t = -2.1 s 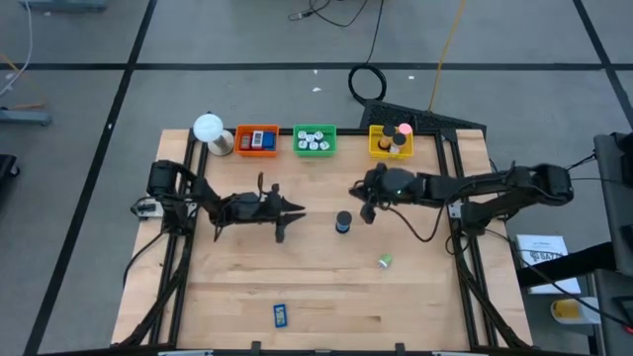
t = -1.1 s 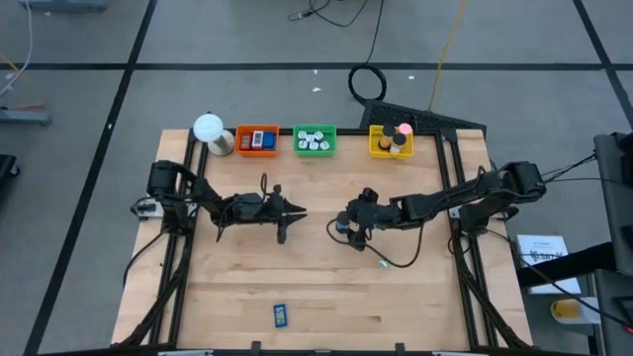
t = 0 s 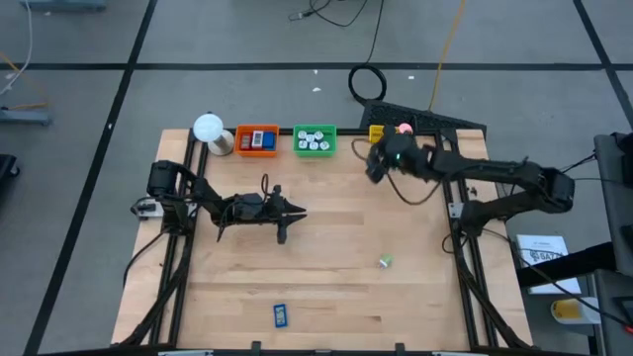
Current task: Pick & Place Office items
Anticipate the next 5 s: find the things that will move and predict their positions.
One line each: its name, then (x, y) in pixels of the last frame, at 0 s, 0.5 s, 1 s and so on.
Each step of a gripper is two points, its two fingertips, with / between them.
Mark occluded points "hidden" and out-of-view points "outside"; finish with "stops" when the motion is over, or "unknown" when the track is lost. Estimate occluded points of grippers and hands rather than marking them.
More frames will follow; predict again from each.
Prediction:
small green and white bottle: (385, 261) (385, 261) (385, 261) (385, 261) (385, 261) (385, 261) (385, 261) hidden hidden hidden (331, 214)
robot's right gripper: (368, 155)/(377, 146) (375, 135)/(385, 128) (373, 139)/(383, 131) (371, 140)/(382, 132) (376, 132)/(388, 124) (381, 166)/(381, 165) (393, 228)/(393, 224) (391, 266)/(384, 250) (387, 267)/(383, 257) (359, 246)/(358, 238) (330, 217)/(330, 210)

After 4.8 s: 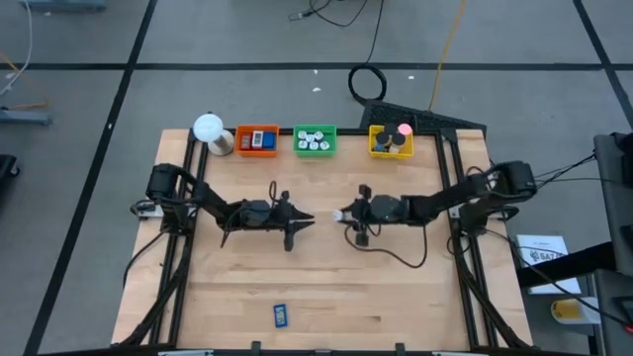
small green and white bottle: (339, 216) (328, 215) (327, 216) (326, 216) (323, 214) (321, 213) hidden hidden hidden (310, 210) (308, 212)
robot's left gripper: (314, 217)/(315, 222) (318, 215)/(319, 219) (319, 215)/(320, 219) (321, 215)/(322, 219) (306, 209)/(308, 213) (296, 205)/(298, 209) (296, 204)/(298, 208) (296, 204)/(297, 208) (293, 205)/(295, 209) (298, 207)/(299, 211) (297, 210)/(298, 214)
robot's right gripper: (337, 220)/(338, 213) (324, 219)/(324, 212) (325, 221)/(326, 212) (326, 222)/(326, 212) (324, 219)/(327, 208) (317, 217)/(323, 205) (313, 218)/(319, 204) (314, 215)/(318, 206) (312, 215)/(314, 209) (306, 214)/(308, 207) (300, 216)/(301, 209)

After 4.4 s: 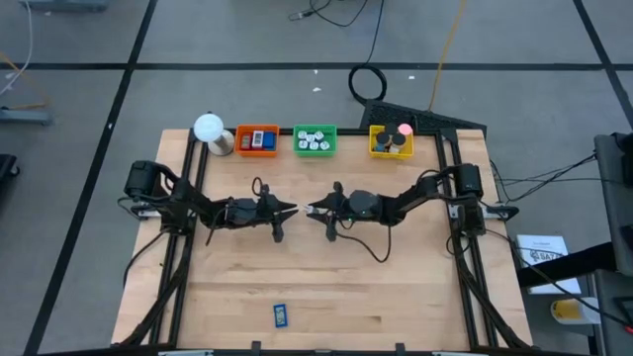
small green and white bottle: (311, 210) (309, 211) (307, 213) (305, 215) (303, 213) (303, 212) (303, 212) (303, 211) (303, 211) (304, 211) (315, 170)
robot's left gripper: (298, 206)/(299, 210) (297, 210)/(298, 214) (298, 210)/(299, 214) (301, 212)/(302, 216) (296, 211)/(298, 215) (284, 205)/(285, 209) stops
robot's right gripper: (308, 214)/(309, 207) (300, 217)/(301, 210) (300, 216)/(301, 209) (299, 218)/(300, 210) (302, 218)/(305, 208) (310, 213)/(314, 201) (313, 202)/(314, 199) (303, 212)/(306, 197) (299, 218)/(300, 204) (300, 214)/(300, 207) (311, 166)/(314, 159)

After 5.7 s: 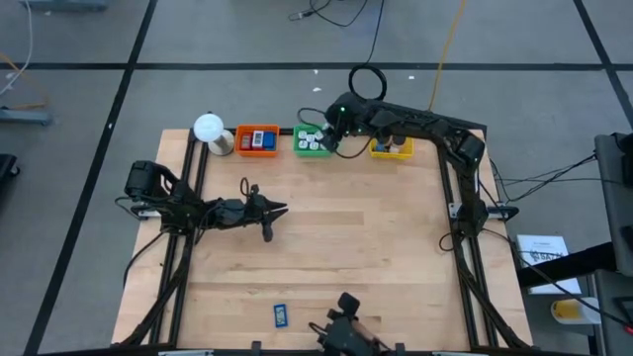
robot's left gripper: (287, 206)/(289, 210) (287, 206)/(289, 210) (287, 206)/(289, 210) (288, 206)/(289, 210) (289, 220)/(290, 224) (298, 249)/(298, 249) (280, 290)/(281, 290) (278, 319)/(290, 320) (274, 314)/(293, 312) (275, 313)/(285, 312) (269, 270)/(272, 270)
robot's right gripper: (323, 130)/(327, 125) (322, 135)/(326, 129) (324, 136)/(326, 132) (326, 132)/(327, 130) (342, 179)/(342, 179) (361, 180)/(361, 180) (364, 171)/(364, 171) stops

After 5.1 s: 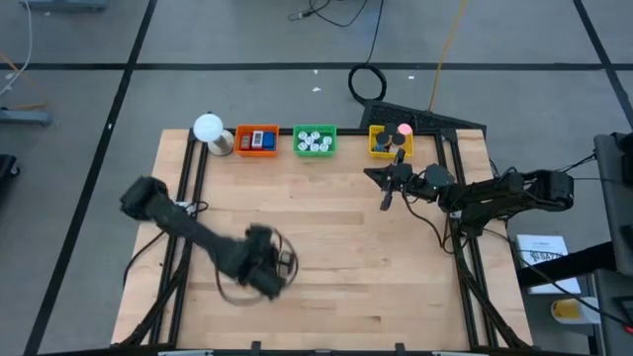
robot's left gripper: (269, 252)/(272, 253) (265, 161)/(267, 162) (259, 126)/(262, 126) (251, 133)/(254, 134) (244, 135)/(248, 136) (243, 134)/(250, 136) (248, 136)/(254, 139) (247, 135)/(253, 137) (244, 130)/(250, 132) (283, 133)/(284, 134) (286, 177)/(286, 177)

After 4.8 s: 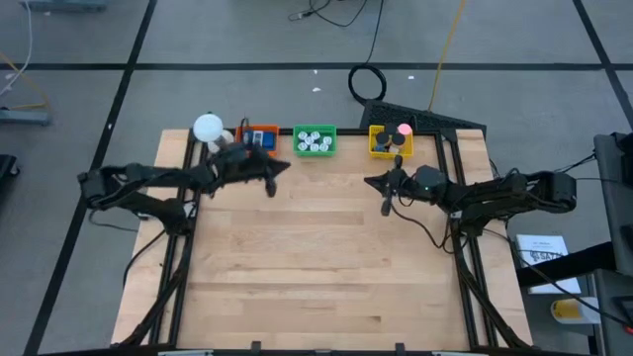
robot's left gripper: (291, 162)/(291, 162) (268, 185)/(268, 185) (263, 188)/(263, 189) (259, 193)/(259, 194) (251, 188)/(251, 188) (246, 179)/(246, 181) stops
robot's right gripper: (364, 178)/(364, 178) (385, 183)/(385, 183) (406, 178)/(406, 178) (398, 188)/(398, 188) stops

